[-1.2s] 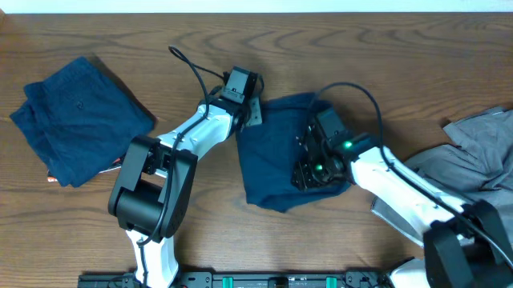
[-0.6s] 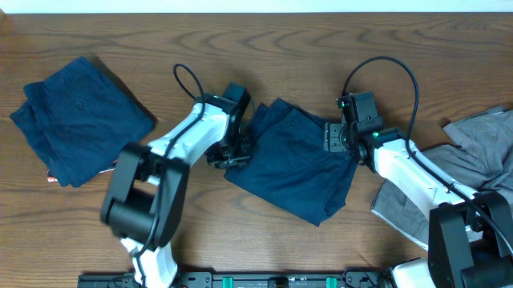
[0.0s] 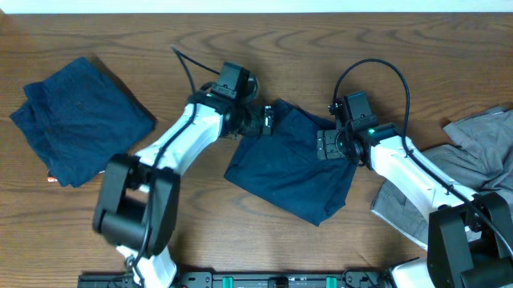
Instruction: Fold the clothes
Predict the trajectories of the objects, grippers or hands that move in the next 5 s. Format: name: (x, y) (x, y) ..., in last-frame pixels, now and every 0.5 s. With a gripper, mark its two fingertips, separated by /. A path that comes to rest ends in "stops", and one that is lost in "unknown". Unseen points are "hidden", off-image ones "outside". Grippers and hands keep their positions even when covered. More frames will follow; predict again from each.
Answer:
folded navy blue shorts: (295, 161) (295, 161) (282, 149) (122, 82) (87, 98) (90, 104) (87, 104) (84, 103) stops
robot's left gripper: (242, 125)/(275, 126) (266, 140)/(282, 141) (251, 128)/(252, 128) (97, 73)/(98, 73) (35, 100)/(53, 88) (38, 103)/(73, 80) (165, 129)/(201, 121) (156, 152)/(197, 148) (145, 160)/(190, 163) stops
robot's right gripper: (320, 144)/(350, 141) (320, 146)/(351, 143) (324, 145)/(356, 143) (339, 138)/(374, 138) (338, 141)/(372, 140) (336, 140)/(374, 140) (329, 142)/(367, 142) (374, 140)/(420, 144) (386, 182)/(432, 189) (384, 199)/(430, 207) (388, 192)/(434, 198)

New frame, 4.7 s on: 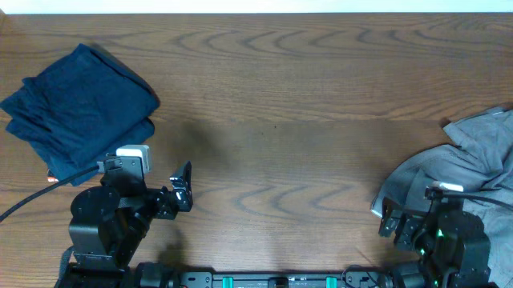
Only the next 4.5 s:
robot's left gripper: (145, 160)/(190, 163) (145, 161)/(190, 164) (145, 161)/(190, 164) (145, 161)/(190, 164) (145, 161)/(190, 164) (132, 176)/(179, 176) (142, 167)/(183, 167) (141, 162)/(182, 162) stops
robot's right gripper: (385, 200)/(431, 207) (384, 174)/(428, 177) (371, 160)/(415, 158) (366, 162)/(410, 158) stops

